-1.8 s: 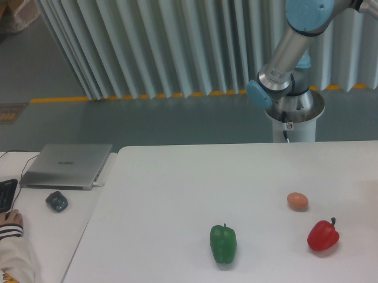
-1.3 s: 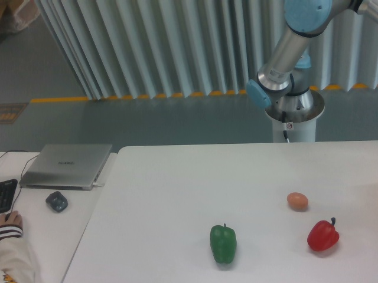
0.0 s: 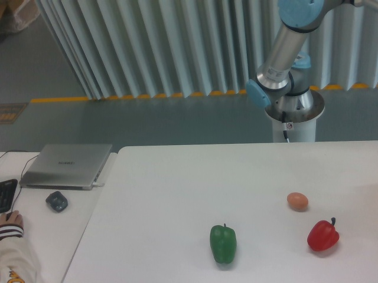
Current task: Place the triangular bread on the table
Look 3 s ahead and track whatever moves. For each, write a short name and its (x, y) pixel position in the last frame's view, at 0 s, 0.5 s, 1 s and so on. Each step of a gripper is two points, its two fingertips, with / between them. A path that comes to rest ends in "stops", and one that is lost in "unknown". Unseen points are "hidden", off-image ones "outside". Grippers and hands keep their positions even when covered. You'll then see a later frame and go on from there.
triangular bread: hidden (377, 179) (333, 205) (298, 215) (271, 219) (268, 219) (265, 219)
gripper: outside outside (348, 204)/(342, 194) (316, 217)/(310, 208) (282, 218)/(278, 208) (278, 217)/(275, 206) (283, 224)/(273, 198)

